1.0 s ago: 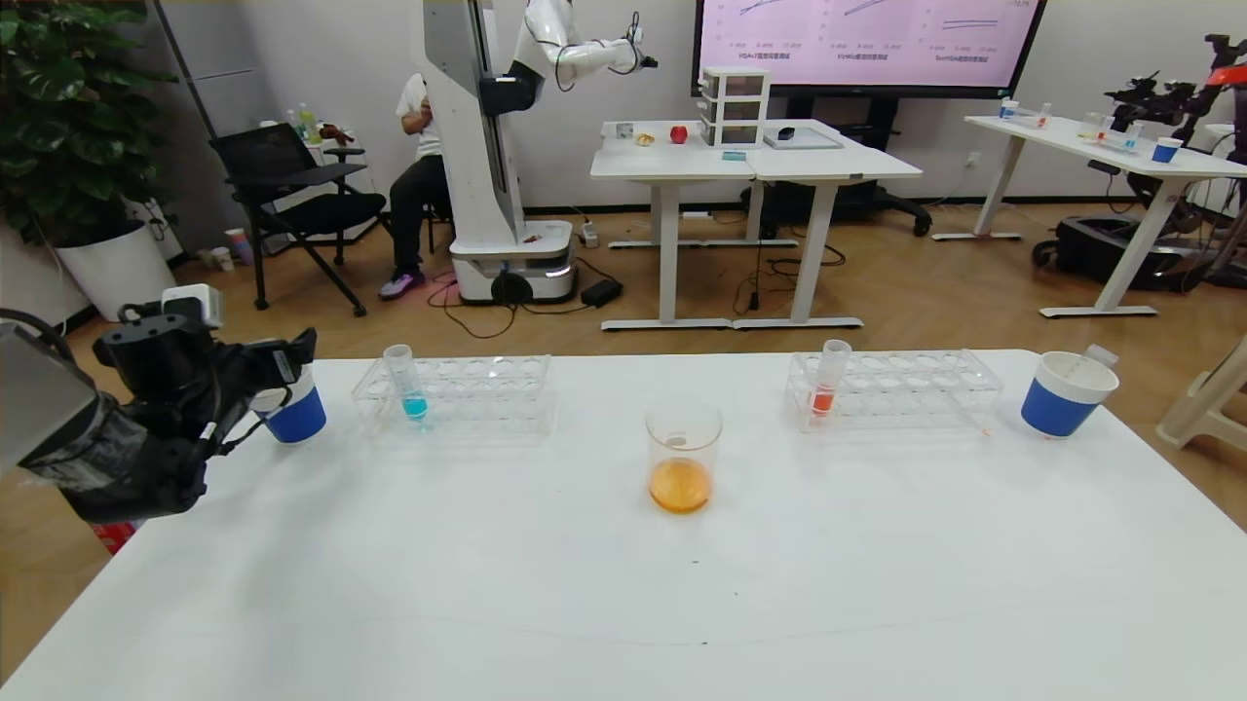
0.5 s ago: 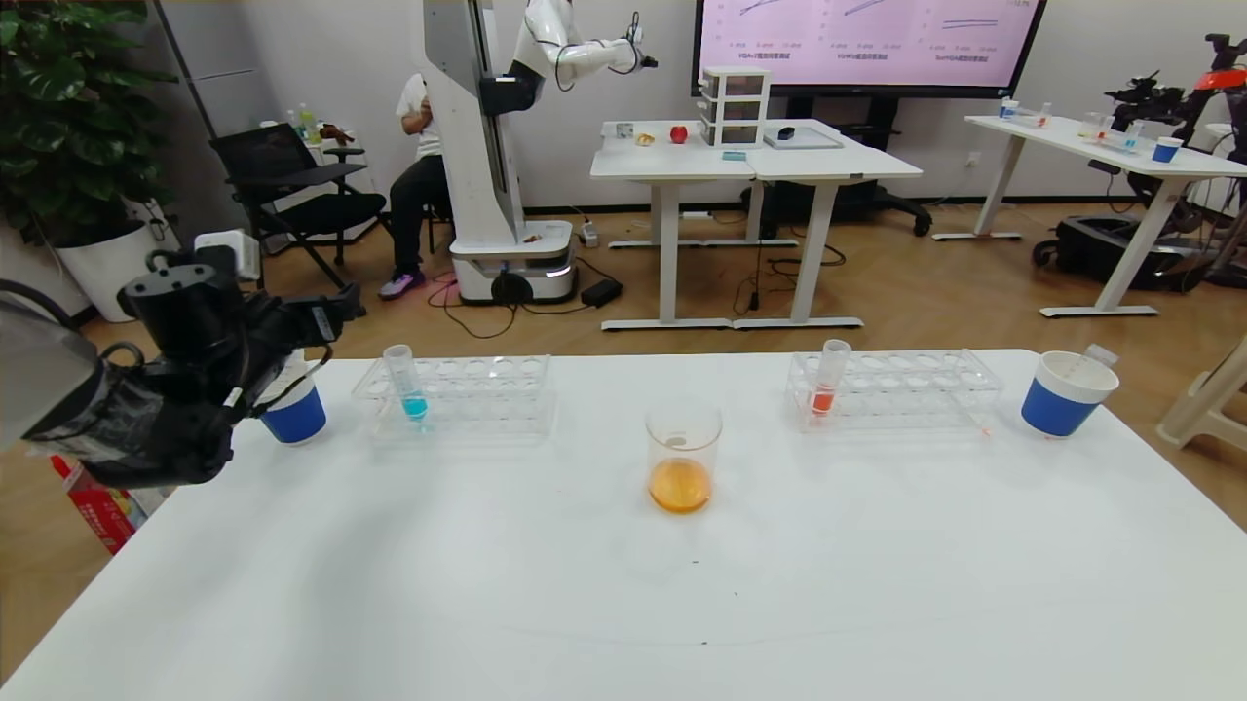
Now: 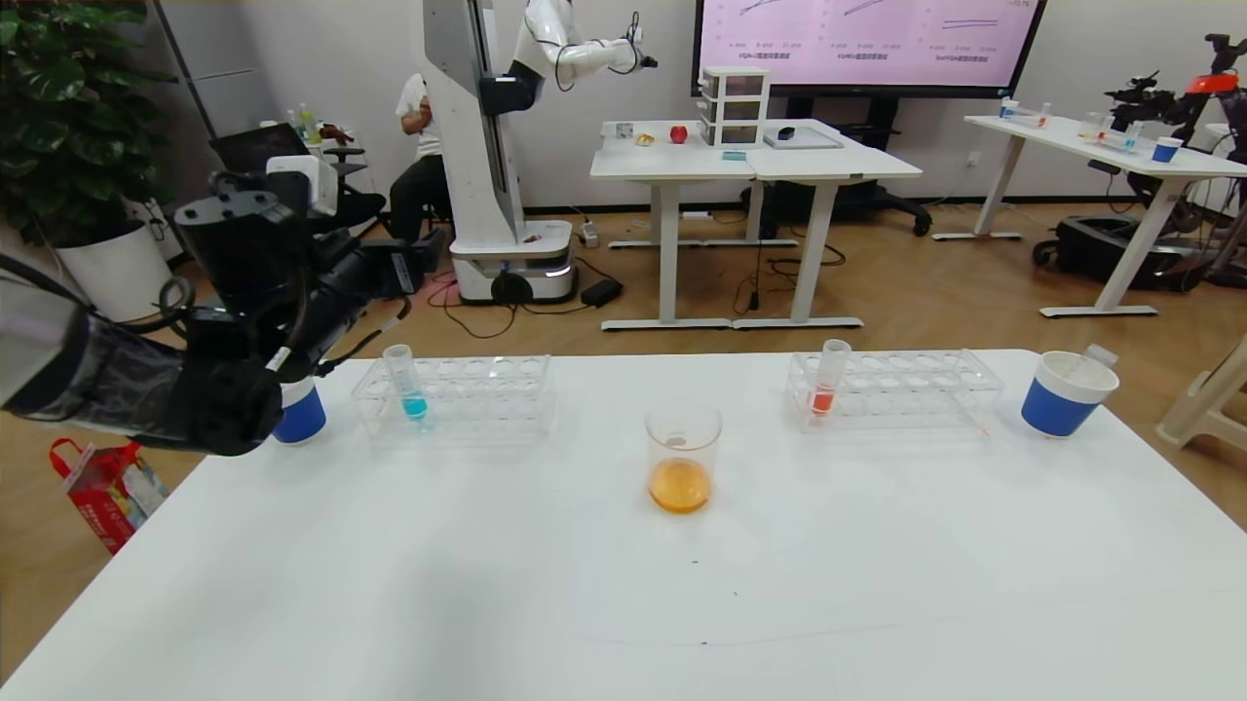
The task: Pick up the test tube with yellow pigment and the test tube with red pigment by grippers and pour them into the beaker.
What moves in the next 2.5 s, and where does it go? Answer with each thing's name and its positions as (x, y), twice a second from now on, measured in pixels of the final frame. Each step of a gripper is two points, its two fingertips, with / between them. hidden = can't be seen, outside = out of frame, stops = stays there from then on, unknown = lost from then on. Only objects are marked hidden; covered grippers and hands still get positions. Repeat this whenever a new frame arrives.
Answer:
robot's left gripper: (351, 235)/(439, 232) (205, 144)/(336, 150) outside outside outside outside

